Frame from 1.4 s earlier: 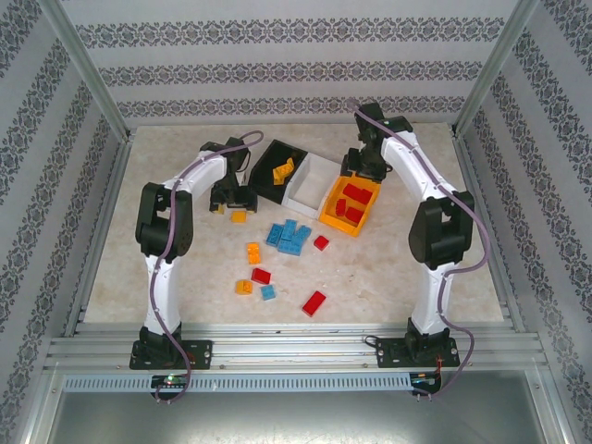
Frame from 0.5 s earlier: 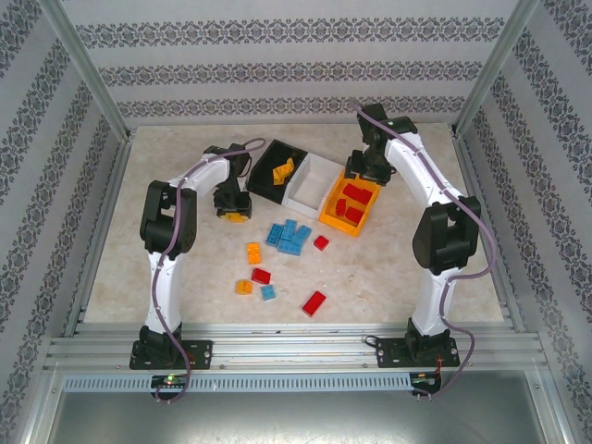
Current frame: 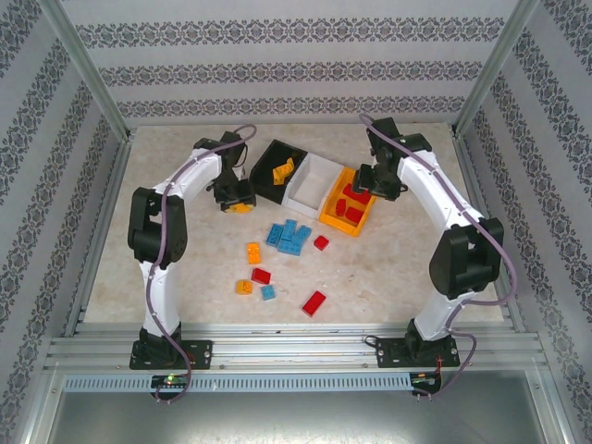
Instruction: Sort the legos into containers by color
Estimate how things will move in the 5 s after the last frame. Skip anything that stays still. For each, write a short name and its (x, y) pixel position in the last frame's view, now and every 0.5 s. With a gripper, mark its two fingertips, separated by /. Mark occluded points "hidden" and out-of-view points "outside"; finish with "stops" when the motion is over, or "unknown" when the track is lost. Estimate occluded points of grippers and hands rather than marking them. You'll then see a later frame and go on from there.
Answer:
small orange lego brick: (240, 208) (253, 195) (265, 181) (278, 167) (278, 167) (276, 165) stops
long blue lego brick: (302, 235) (302, 235) (302, 235) (302, 235) (302, 235) (302, 235) (303, 237) (306, 222) (311, 186) (307, 179) (304, 181)
robot's left gripper: (236, 211)/(249, 208) (265, 164)/(276, 157) (272, 173)/(285, 161) (262, 170)/(286, 152) (238, 180)/(267, 166) (225, 205)/(254, 189) (220, 211)/(248, 195) (220, 216)/(248, 200) (230, 240)/(260, 228) (230, 256)/(261, 246) (240, 252)/(264, 245)
robot's right gripper: (359, 192)/(379, 196) (355, 214)/(375, 219) (314, 249)/(337, 248) (296, 236)/(320, 240) (294, 232)/(316, 242) (292, 232)/(311, 242) (295, 236)/(303, 240) (299, 226)/(307, 230) (309, 180)/(316, 183) (300, 174)/(312, 179) (316, 172)/(332, 178)

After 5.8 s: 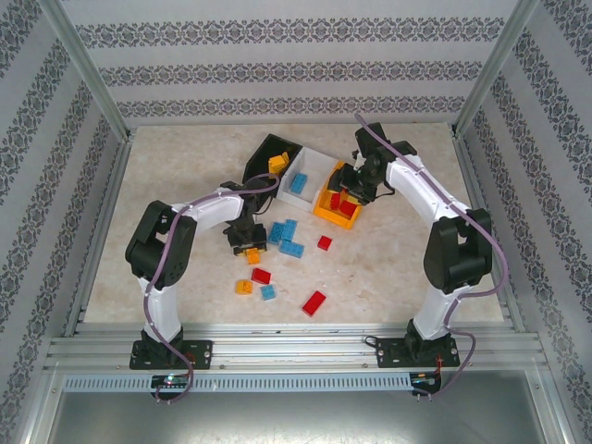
long orange lego brick: (253, 253) (252, 255) (262, 246) (266, 221) (270, 196) (272, 176) stops
robot's left gripper: (247, 254)/(259, 252) (248, 255)/(257, 253) (259, 245)/(268, 242) (267, 179)/(275, 174) (261, 161)/(269, 156) (251, 167)/(274, 152) (244, 169)/(271, 155) (209, 219)/(241, 208) (202, 248)/(233, 236) stops
robot's right gripper: (332, 191)/(348, 199) (332, 194)/(348, 202) (340, 225)/(357, 233) (346, 224)/(362, 232) (347, 229)/(364, 238) (347, 229)/(364, 238) (343, 232)/(361, 240) (329, 243)/(347, 249) (316, 238)/(337, 242) (317, 240)/(337, 244) (321, 243)/(332, 245)

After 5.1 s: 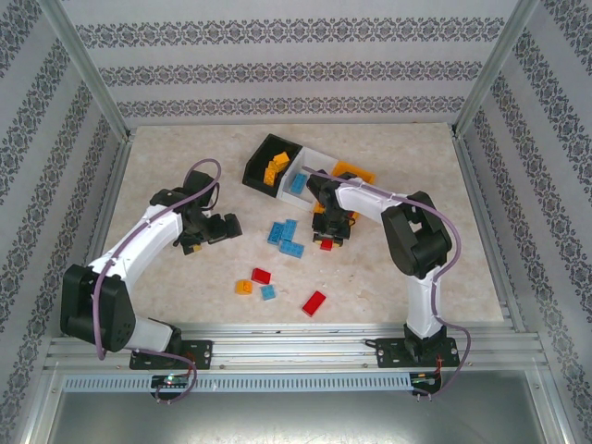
small red lego brick: (327, 244) (326, 228) (341, 206) (349, 200) (347, 202) hidden hidden hidden hidden (347, 202) hidden
medium red lego brick: (261, 276) (261, 276) (261, 276) (261, 276) (261, 276) (261, 276) (262, 277) (274, 270) (294, 254) (311, 241) (311, 241)
robot's left gripper: (202, 246)/(234, 235) (205, 247)/(236, 234) (227, 268)/(258, 256) (240, 269)/(270, 258) (242, 268)/(271, 258) (248, 268)/(272, 264) (253, 276)/(268, 275) (261, 272)/(271, 271) (288, 223)/(297, 218) (309, 195)/(320, 189) (256, 228)/(270, 220)
robot's right gripper: (322, 243)/(331, 245) (320, 233)/(328, 235) (339, 195)/(347, 198) (343, 192)/(359, 198) (338, 201)/(354, 209) (326, 222)/(343, 228) (327, 226)/(344, 231) (332, 224)/(349, 230) (361, 222)/(378, 231) (363, 238)/(380, 247) (306, 236)/(328, 241)

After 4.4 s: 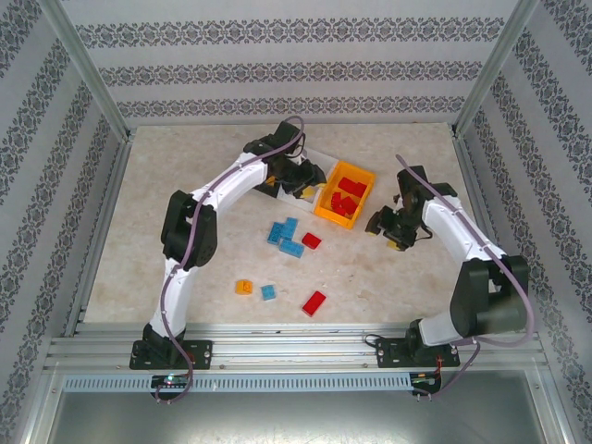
medium red lego brick: (311, 241) (311, 241) (311, 241) (311, 241) (318, 232) (336, 210) (350, 193) (350, 193) hidden hidden hidden
small orange lego brick: (244, 287) (244, 287) (244, 287) (244, 287) (244, 287) (244, 287) (244, 287) (244, 287) (243, 287) (237, 291) (244, 264)
robot's left gripper: (312, 192)/(322, 185) (267, 227)/(281, 219) (231, 237)/(244, 227) (227, 236)/(240, 226) (226, 240)/(240, 231) (226, 246)/(240, 236) (220, 256)/(242, 241) (224, 270)/(255, 258) (228, 293)/(249, 287) (233, 297)/(244, 294) (247, 270)/(257, 267)
robot's right gripper: (370, 234)/(386, 244) (311, 236)/(332, 242) (304, 237)/(327, 244) (302, 237)/(322, 243) (308, 239)/(320, 243) (328, 209)/(340, 214) (337, 177)/(357, 186) (325, 204)/(346, 212) (324, 218)/(344, 224) (324, 219)/(345, 225) (332, 218)/(352, 226)

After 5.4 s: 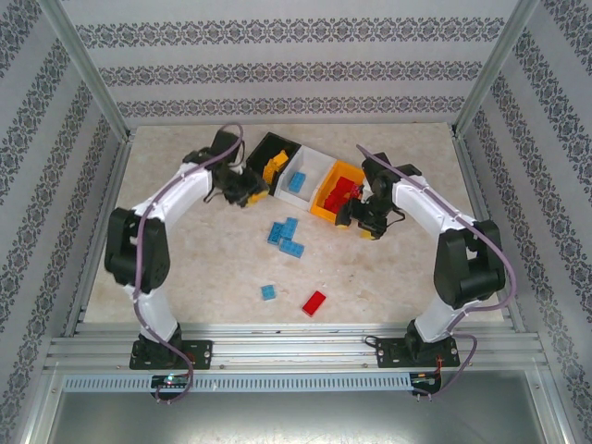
small orange lego brick: (256, 196) (272, 151) stops
long red lego brick: (314, 303) (314, 303) (314, 303) (314, 303) (314, 303) (314, 303) (313, 303) (322, 270) (333, 229) (345, 189) hidden
robot's left gripper: (257, 200)/(265, 194) (269, 152)/(276, 146) (255, 155)/(270, 142) (238, 160)/(260, 149) (212, 233)/(239, 221) (207, 252)/(237, 244) (206, 257)/(237, 250) (230, 281)/(260, 278) (247, 293)/(277, 291) (254, 290)/(280, 287) (262, 290)/(282, 290)
robot's right gripper: (340, 227)/(360, 236) (346, 244)/(366, 252) (343, 245)/(363, 254) (324, 259)/(348, 262) (319, 281)/(347, 291) (310, 296)/(335, 308) (308, 302)/(316, 306) (324, 239)/(331, 244) (342, 174)/(350, 180) (338, 168)/(356, 180) (331, 205)/(350, 216)

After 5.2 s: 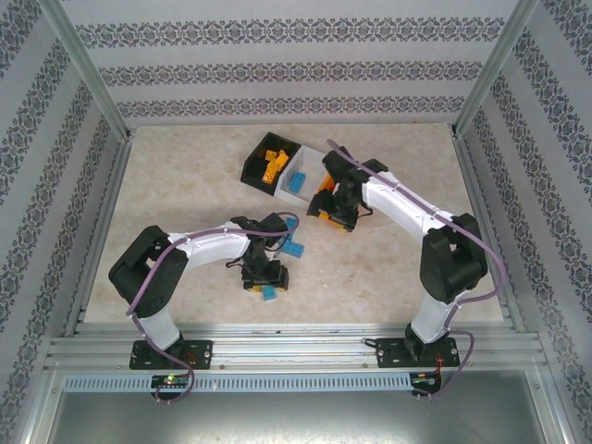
small blue lego brick: (268, 292) (265, 296) (249, 258) (234, 219) (262, 191) (299, 176) (314, 183) stops
long blue lego brick: (291, 249) (291, 249) (293, 249) (294, 249) (306, 256) (318, 262) (319, 262) (318, 259) (317, 257) (317, 227) (317, 178)
robot's left gripper: (262, 290)/(281, 290) (260, 292)/(272, 292) (225, 262)/(237, 259) (221, 216)/(232, 212) (244, 188)/(253, 182) (292, 168)/(308, 158) (285, 173)/(303, 164) (253, 188)/(271, 176) (232, 206)/(250, 195) (225, 215)/(243, 203) (220, 250)/(239, 239)
robot's right gripper: (315, 217)/(336, 227) (284, 237)/(308, 242) (279, 247)/(303, 251) (282, 248)/(305, 253) (296, 253)/(316, 258) (308, 262)/(330, 267) (309, 261)/(333, 266) (307, 260)/(332, 266) (313, 261)/(327, 264) (311, 252)/(321, 255) (311, 180)/(321, 184)

